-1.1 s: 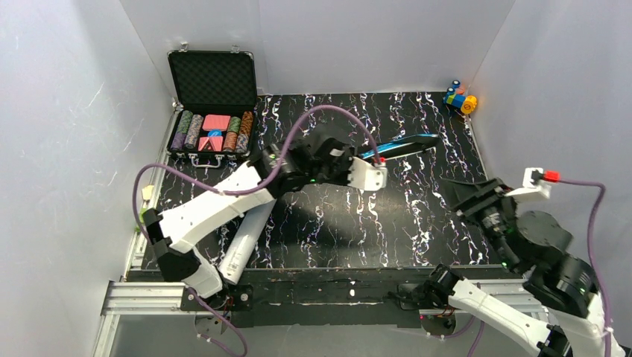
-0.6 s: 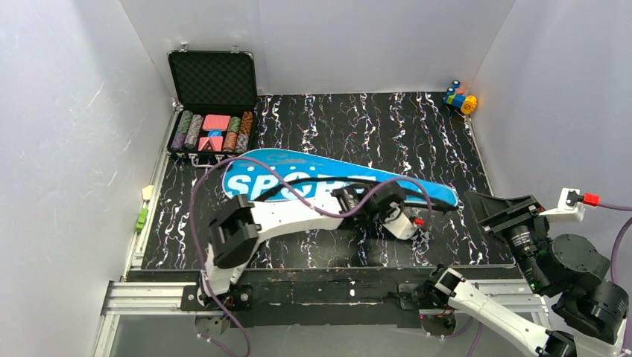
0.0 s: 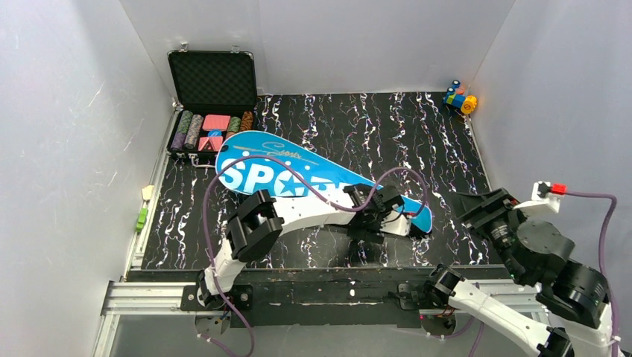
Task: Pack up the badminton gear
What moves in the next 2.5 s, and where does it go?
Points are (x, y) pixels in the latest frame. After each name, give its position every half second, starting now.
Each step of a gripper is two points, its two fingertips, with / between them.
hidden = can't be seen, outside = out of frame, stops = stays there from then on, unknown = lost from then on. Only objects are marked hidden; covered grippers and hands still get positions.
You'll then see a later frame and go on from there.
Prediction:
robot's left gripper: (361, 198)/(355, 226) (303, 129)/(320, 155) (221, 146)/(248, 154) (204, 185)/(230, 184) (208, 179)/(234, 180) (207, 174)/(232, 174)
robot's right gripper: (450, 192)/(465, 202) (406, 161)/(430, 172) (428, 150)/(450, 165) (431, 172)/(454, 184) (436, 172)/(459, 184) (436, 168)/(459, 180)

